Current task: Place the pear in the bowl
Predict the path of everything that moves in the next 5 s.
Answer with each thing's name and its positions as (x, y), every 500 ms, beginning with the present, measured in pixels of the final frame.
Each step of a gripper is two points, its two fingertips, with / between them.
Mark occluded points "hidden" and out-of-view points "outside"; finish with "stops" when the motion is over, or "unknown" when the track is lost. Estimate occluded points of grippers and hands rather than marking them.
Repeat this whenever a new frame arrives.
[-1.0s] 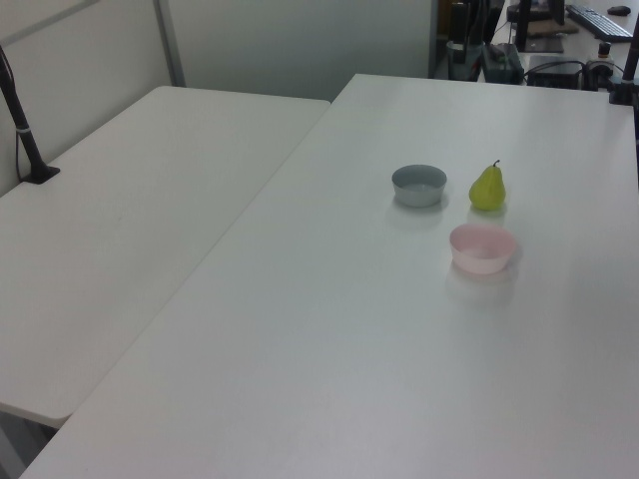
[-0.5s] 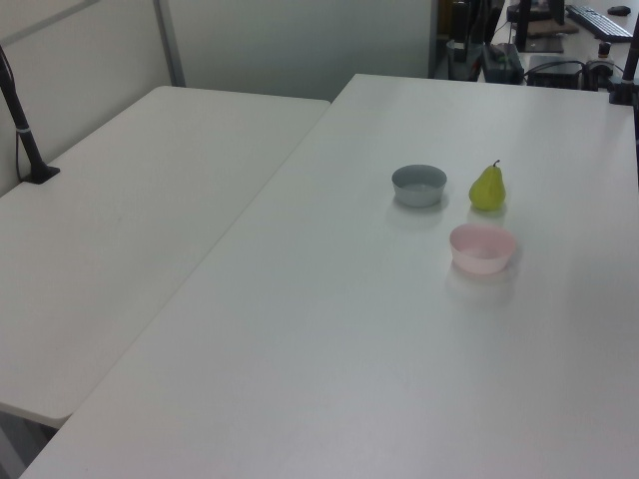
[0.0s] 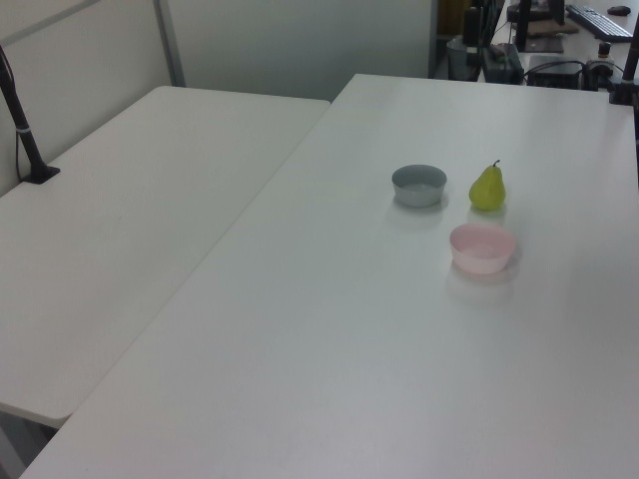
green pear: (488, 191) (488, 191) (488, 191) (488, 191) (488, 191) (488, 190) (487, 189) (491, 155) (489, 158) (485, 199) (478, 234)
gripper: (484, 49)/(473, 66) (493, 85)/(493, 102) (493, 125)/(494, 145) (486, 154)/(487, 175) (485, 176)/(487, 199) (488, 182)/(490, 203) (488, 181)/(490, 201) (492, 148)/(492, 168) (492, 145)/(489, 168) (489, 186)/(487, 211) (479, 224)/(476, 250)

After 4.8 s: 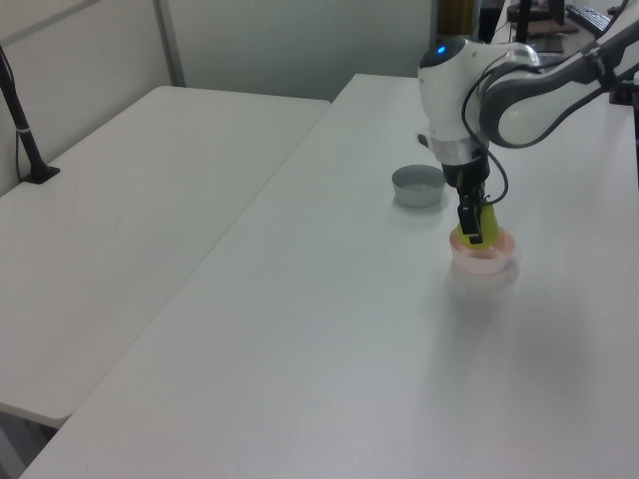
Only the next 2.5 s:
green pear: (478, 228) (478, 242) stops
gripper: (481, 215)/(478, 241) (479, 222)/(476, 254) (466, 209)/(460, 240) (449, 142)/(438, 170) (468, 76)/(452, 97) (487, 63)/(473, 83)

